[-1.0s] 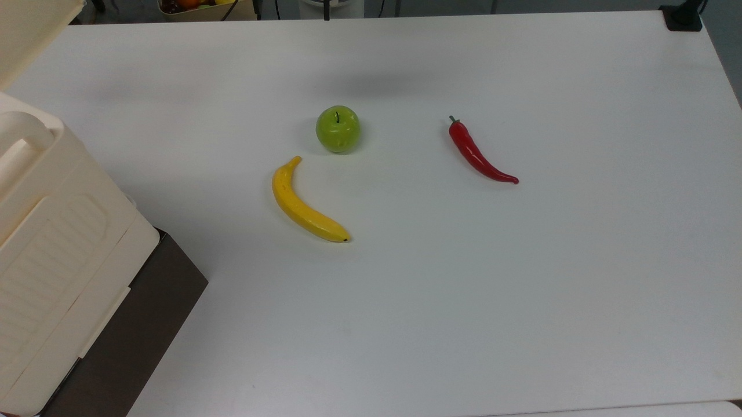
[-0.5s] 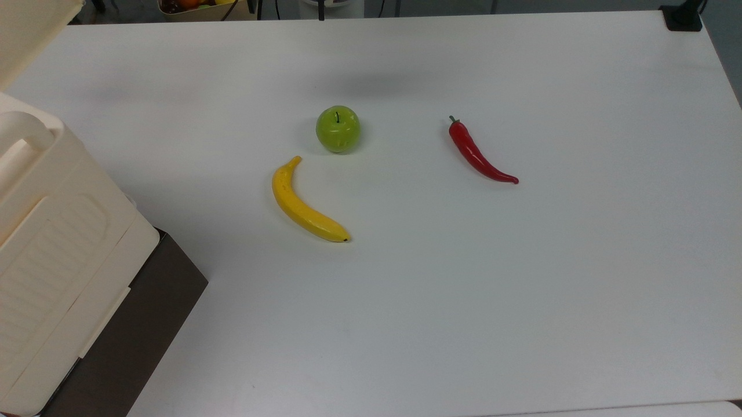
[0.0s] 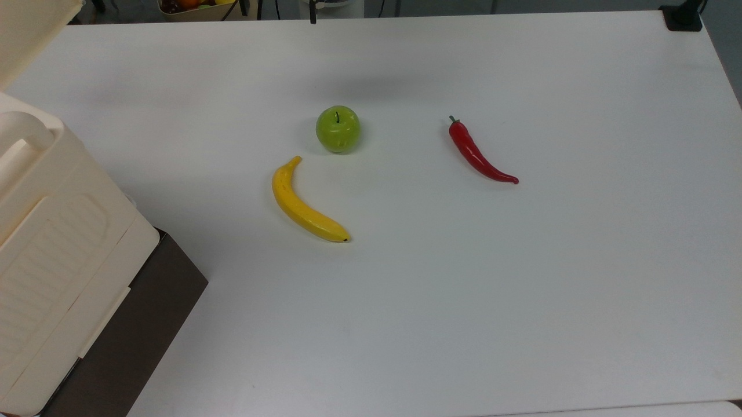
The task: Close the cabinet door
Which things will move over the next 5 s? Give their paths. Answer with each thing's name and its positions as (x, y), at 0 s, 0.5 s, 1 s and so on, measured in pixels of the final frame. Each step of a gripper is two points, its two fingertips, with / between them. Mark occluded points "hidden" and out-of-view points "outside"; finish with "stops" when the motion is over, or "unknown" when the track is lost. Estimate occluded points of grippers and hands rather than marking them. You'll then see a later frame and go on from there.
cream plastic cabinet door: (17, 23) (17, 23) (17, 23) (17, 23) (17, 23) (17, 23) (19, 23) (29, 27) (49, 41) (61, 103) hidden
gripper: (253, 21)/(314, 26) (271, 31)/(286, 32) (243, 18)/(243, 18) outside outside outside outside outside (57, 11)/(57, 11) (53, 75)/(53, 75) (20, 107)/(21, 107)

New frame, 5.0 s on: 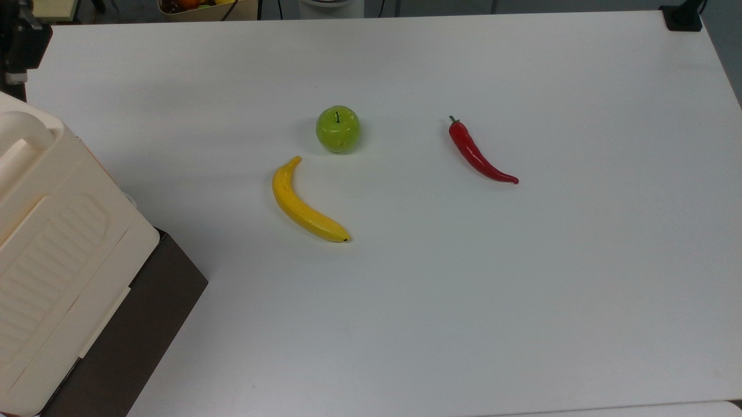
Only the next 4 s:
gripper: (20, 107)/(21, 108) (50, 122)/(50, 122) (28, 128)/(28, 128) (35, 131)/(35, 131) (153, 119)/(153, 119) (266, 90)/(267, 90) (297, 41)/(298, 41) (271, 36)/(316, 36) (257, 31)/(319, 31)

